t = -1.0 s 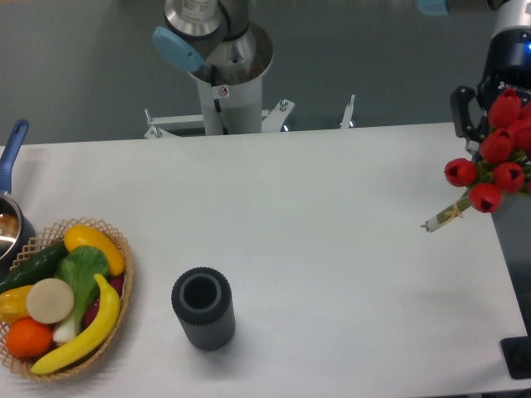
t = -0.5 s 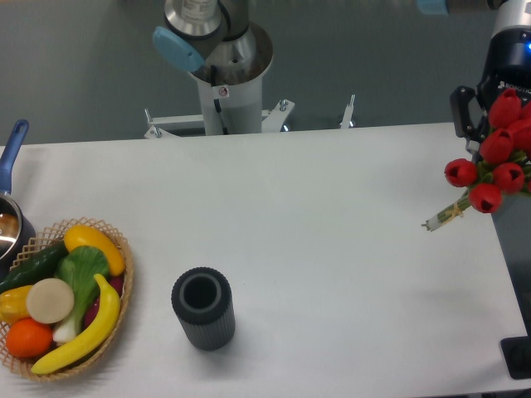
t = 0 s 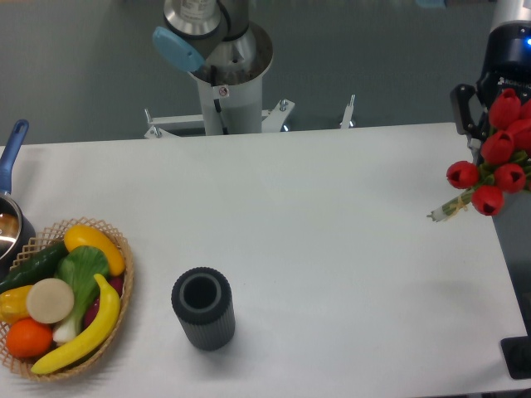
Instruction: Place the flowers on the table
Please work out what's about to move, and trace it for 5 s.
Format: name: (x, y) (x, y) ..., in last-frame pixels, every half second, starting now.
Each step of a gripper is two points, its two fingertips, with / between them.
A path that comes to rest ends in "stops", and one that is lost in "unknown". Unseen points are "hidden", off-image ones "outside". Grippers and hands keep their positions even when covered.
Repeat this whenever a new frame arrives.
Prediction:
red tulip bouquet: (496, 163) (487, 182) (456, 215) (420, 247) (391, 266) (373, 276) (376, 289) (395, 302) stops
gripper: (513, 174)/(479, 168) (500, 180)/(467, 178) (468, 209)/(438, 209) (440, 238)/(412, 235) (414, 253)/(390, 248) (391, 266)/(369, 260) (391, 274)/(353, 261) (408, 267)/(359, 253) (459, 218)/(403, 213) (476, 174)/(421, 163) (491, 121)/(438, 107)

